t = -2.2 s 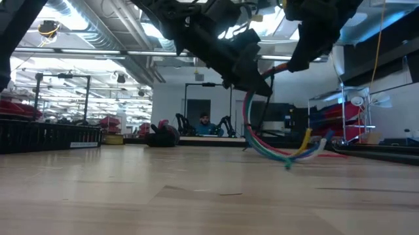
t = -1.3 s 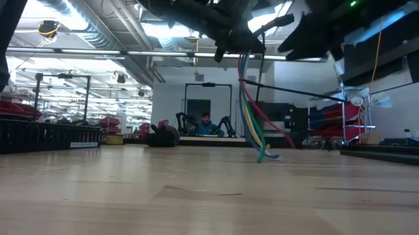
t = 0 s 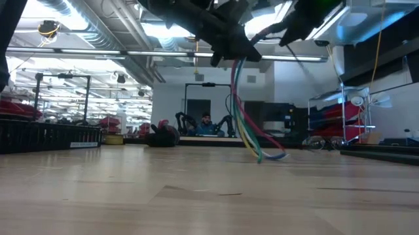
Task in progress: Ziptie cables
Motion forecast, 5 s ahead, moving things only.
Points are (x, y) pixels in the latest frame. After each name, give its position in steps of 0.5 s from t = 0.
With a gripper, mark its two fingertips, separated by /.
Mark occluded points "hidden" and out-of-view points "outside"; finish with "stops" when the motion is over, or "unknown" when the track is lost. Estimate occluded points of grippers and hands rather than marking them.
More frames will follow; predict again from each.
multicolored cable bundle: (254, 100) (246, 113) (240, 129) (240, 148) (241, 148) (243, 148) (245, 147) (247, 146) (250, 144) (251, 145) (252, 148)
black zip tie: (290, 51) (269, 71) (247, 98) (222, 142) (222, 136) (228, 122) (233, 107) (234, 102) (233, 99) (231, 101) (228, 104)
black zip tie: (230, 104) (217, 116) (206, 129) (201, 142) (202, 141) (207, 140) (212, 139) (216, 135) (219, 131) (217, 135) (214, 141)
robot's left gripper: (261, 59)/(261, 59) (254, 71)/(255, 70) (238, 97)/(241, 95) (222, 75)/(229, 66) (214, 126)/(220, 122) (224, 144)/(226, 138) (230, 123)/(230, 123) (231, 98)/(231, 98) (231, 98)/(231, 98) (231, 98)/(231, 98) (239, 73)/(239, 73)
robot's right gripper: (281, 45)/(281, 45) (295, 103)/(298, 104) (291, 109)/(295, 112) (291, 109)/(294, 112) (289, 107)/(291, 109) (286, 105)/(291, 109) (258, 104)/(266, 109) (228, 116)/(239, 123) (219, 113)/(228, 118) (223, 118)/(226, 119) (228, 140)/(228, 140)

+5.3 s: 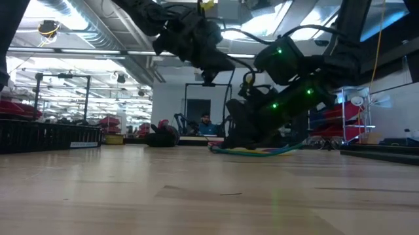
multicolored cable bundle: (252, 149) (251, 149) (249, 149) (247, 149) (245, 149) (243, 149) (241, 149) stops
black zip tie: (227, 106) (218, 103) (215, 102) (216, 102) (218, 102) (208, 104) (197, 106) (185, 113) (165, 142) stops
black zip tie: (213, 145) (210, 143) (209, 142) (208, 142) (208, 142) (207, 141) (207, 141) (206, 140) (202, 138) stops
robot's left gripper: (234, 71)/(234, 71) (200, 108)/(198, 103) (227, 126)/(224, 124) (224, 126)/(224, 126) (226, 83)/(226, 83) (216, 59)/(216, 59) (183, 88)/(180, 85) (176, 116)/(173, 113) (177, 115)/(175, 112) (175, 120)/(174, 114) (183, 131)/(186, 125)
robot's right gripper: (224, 145)/(224, 145) (220, 142)/(221, 142) (220, 141)/(220, 141) (217, 136)/(218, 137) (224, 148)/(224, 148) (213, 137)/(218, 139) (207, 120)/(213, 124) (200, 113)/(204, 112) (206, 109)/(207, 108) (220, 131)/(221, 129) (229, 135)/(225, 132)

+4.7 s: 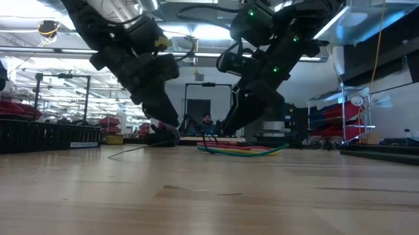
multicolored cable bundle: (240, 149) (240, 149) (240, 149) (228, 149) (228, 149) (228, 149) (228, 149) (228, 149) (230, 149) (231, 149) (228, 147)
black zip tie: (165, 142) (165, 142) (187, 136) (204, 133) (204, 133) (205, 134) (206, 135) (185, 117) (164, 113) (177, 124) (191, 134)
black zip tie: (202, 138) (202, 138) (200, 134) (194, 134) (194, 134) (195, 136) (196, 139) (198, 139) (199, 140) (201, 143) (212, 147)
robot's left gripper: (177, 128)/(176, 121) (185, 146)/(189, 141) (186, 143)/(187, 143) (190, 125)/(190, 125) (190, 125)/(190, 125) (197, 81)/(197, 81) (176, 24)/(176, 24) (160, 47)/(163, 43) (147, 65)/(151, 63) (120, 81)/(125, 79) (94, 103)/(102, 101)
robot's right gripper: (224, 132)/(223, 129) (229, 135)/(225, 133) (209, 118)/(207, 117) (198, 120)/(197, 119) (197, 126)/(196, 126) (203, 146)/(203, 146) (206, 161)/(206, 161) (205, 119)/(205, 119) (185, 105)/(194, 113) (182, 143)/(194, 146) (189, 156)/(196, 155)

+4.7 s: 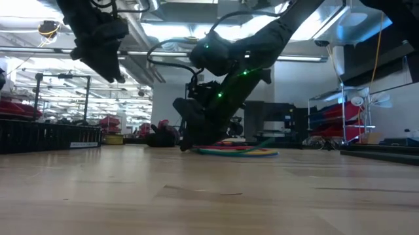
multicolored cable bundle: (232, 149) (225, 146) (230, 142) (253, 136) (276, 130) (285, 122) (277, 108) (258, 86) (251, 76) (242, 74) (226, 81)
black zip tie: (194, 136) (189, 133) (192, 129) (209, 127) (226, 124) (228, 124) (220, 125) (193, 113) (183, 105) (176, 97) (164, 87)
black zip tie: (203, 145) (218, 149) (239, 145) (270, 128) (301, 111) (315, 95) (312, 72) (326, 31) (321, 26) (309, 40) (295, 67)
black slotted cable tray: (43, 136) (42, 136) (51, 137) (76, 138) (101, 139) (132, 140) (140, 140) stops
robot's left gripper: (114, 82)/(120, 80) (77, 117)/(84, 116) (56, 137)/(62, 137) (85, 142)/(85, 142) (128, 149)/(128, 149) (189, 151)/(188, 151) (197, 76)/(191, 78) (208, 67)/(203, 67) (217, 76)/(213, 75) (220, 91)/(217, 89) (175, 81)/(174, 81)
robot's right gripper: (186, 153)/(198, 154) (191, 157)/(193, 156) (192, 158)/(192, 157) (196, 152)/(196, 152) (255, 138)/(255, 138) (265, 110)/(265, 110) (262, 88)/(262, 88) (249, 41)/(249, 41) (244, 33)/(244, 33) (243, 29)/(243, 29) (257, 60)/(257, 60)

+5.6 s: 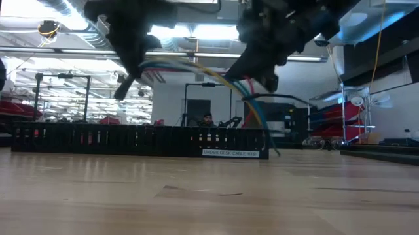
multicolored cable bundle: (206, 88) (183, 111) (171, 122) (166, 124) (172, 126) (185, 124) (191, 125) (193, 130) (193, 132) (194, 134) (198, 137)
black zip tie: (149, 76) (113, 101) (99, 108) (101, 103) (109, 103) (120, 102) (124, 103) (127, 114) (126, 118) (124, 121) (122, 125)
black zip tie: (278, 98) (233, 111) (215, 125) (216, 137) (246, 144) (274, 149) (285, 151) (304, 151) (304, 152) (271, 134) (227, 103)
black slotted cable tray: (140, 140) (129, 140) (121, 136) (114, 129) (123, 127) (143, 127) (149, 129) (151, 138) (149, 142) stops
robot's left gripper: (133, 79)/(132, 79) (99, 113)/(97, 112) (52, 137)/(48, 137) (60, 132)/(44, 132) (94, 115)/(80, 113) (100, 111)/(77, 107) (114, 115)/(94, 112) (106, 111)/(96, 109) (147, 107)/(139, 104) (146, 141)/(141, 141) (158, 151)/(155, 151)
robot's right gripper: (230, 79)/(230, 79) (205, 97)/(205, 97) (202, 108)/(206, 114) (200, 101)/(206, 113) (201, 95)/(206, 106) (207, 103)/(211, 112) (208, 102)/(211, 112) (209, 102)/(211, 113) (217, 98)/(218, 108) (236, 106)/(236, 109) (238, 84)/(239, 85)

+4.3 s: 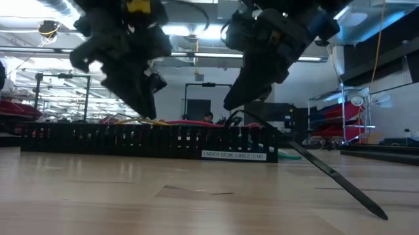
multicolored cable bundle: (193, 132) (196, 136) (201, 137) (205, 137) (206, 137) stops
black zip tie: (126, 118) (120, 125) (125, 125) (128, 124) stops
black zip tie: (304, 152) (222, 106) (234, 97) (253, 109) (282, 153) (321, 144) (323, 161) (318, 161) (306, 128) (280, 94) (270, 99)
black slotted cable tray: (149, 142) (145, 142) (152, 142) (157, 142) (160, 142) stops
robot's left gripper: (152, 120)/(146, 119) (150, 155)/(146, 155) (162, 150)/(158, 150) (164, 149)/(161, 149) (167, 149)/(164, 148) (167, 148)/(164, 148) (168, 149)/(165, 148) (170, 153)/(168, 152) (176, 149)/(174, 148) stops
robot's right gripper: (227, 103)/(226, 107) (244, 97)/(244, 99) (230, 82)/(231, 83) (223, 89)/(241, 105) (240, 113)/(245, 117) (255, 104)/(267, 114) (261, 131)/(262, 132) (270, 153)/(271, 153) (284, 178)/(285, 178) (288, 26)/(296, 49) (275, 94)/(289, 106)

